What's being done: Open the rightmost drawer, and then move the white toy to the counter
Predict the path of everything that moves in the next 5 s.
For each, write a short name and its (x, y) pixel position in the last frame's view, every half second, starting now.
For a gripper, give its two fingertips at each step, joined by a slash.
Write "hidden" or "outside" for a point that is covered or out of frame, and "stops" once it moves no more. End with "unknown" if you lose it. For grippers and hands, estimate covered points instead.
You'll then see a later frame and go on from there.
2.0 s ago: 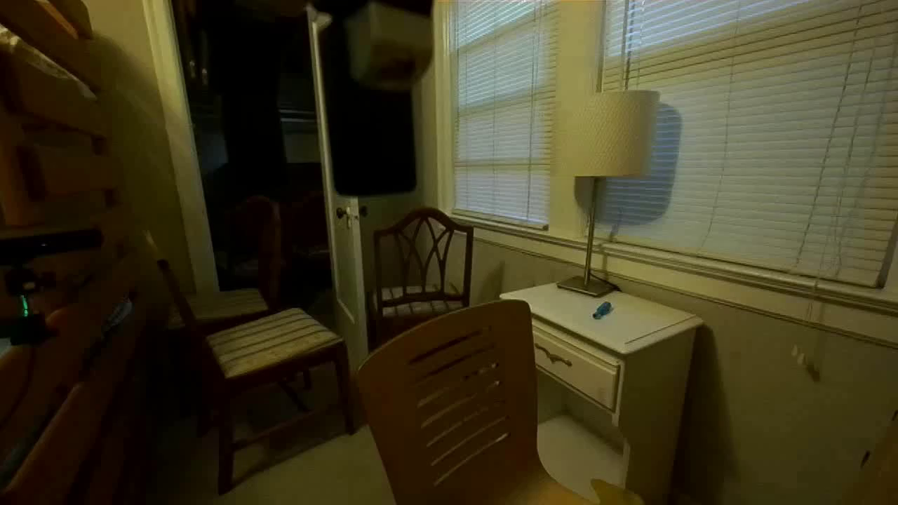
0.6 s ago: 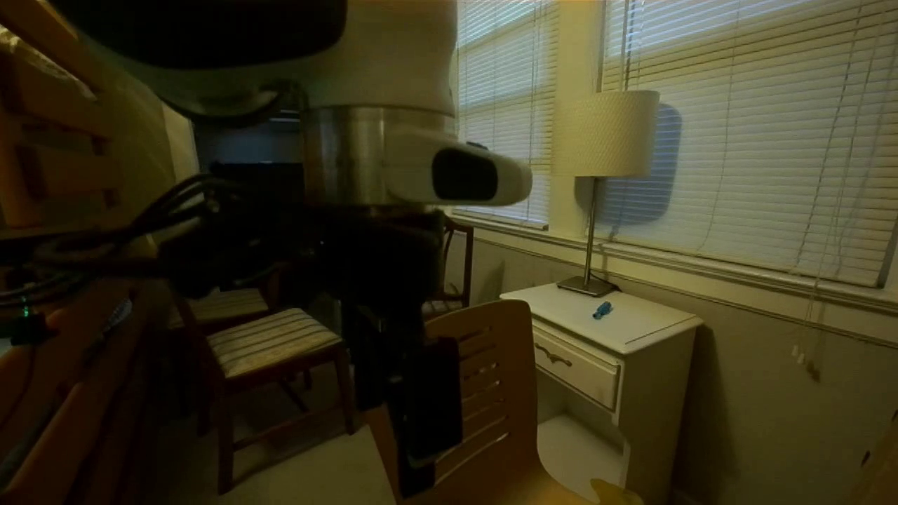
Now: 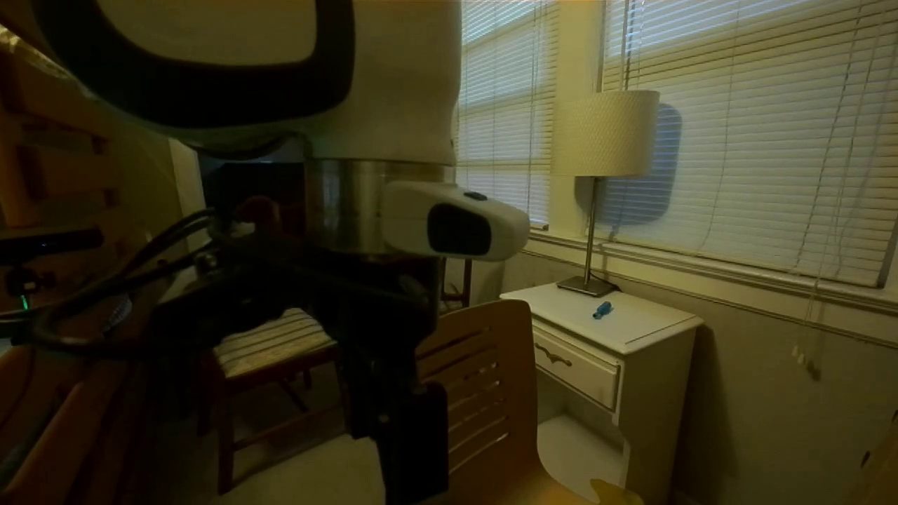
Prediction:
gripper: outside/(368, 440) outside outside outside outside outside outside outside outside outside outside

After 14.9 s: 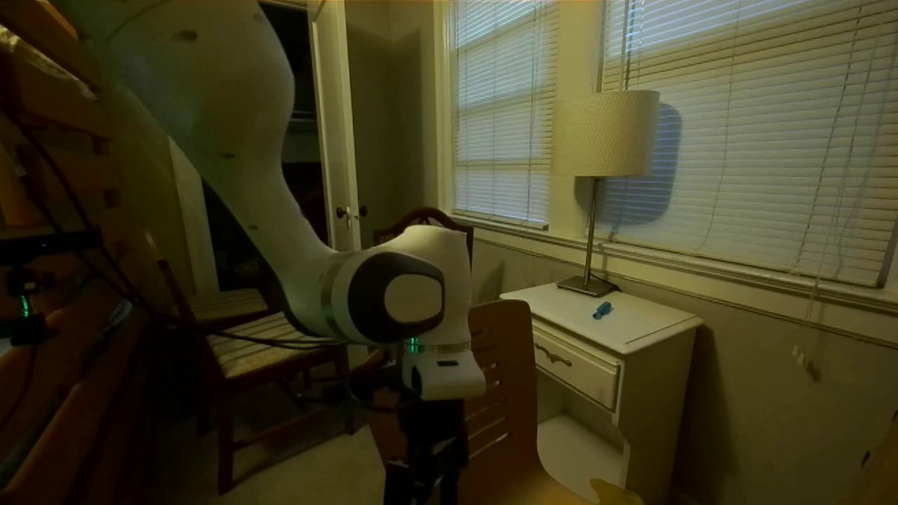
gripper: outside outside/(442, 503) outside outside outside outside outside outside outside outside outside

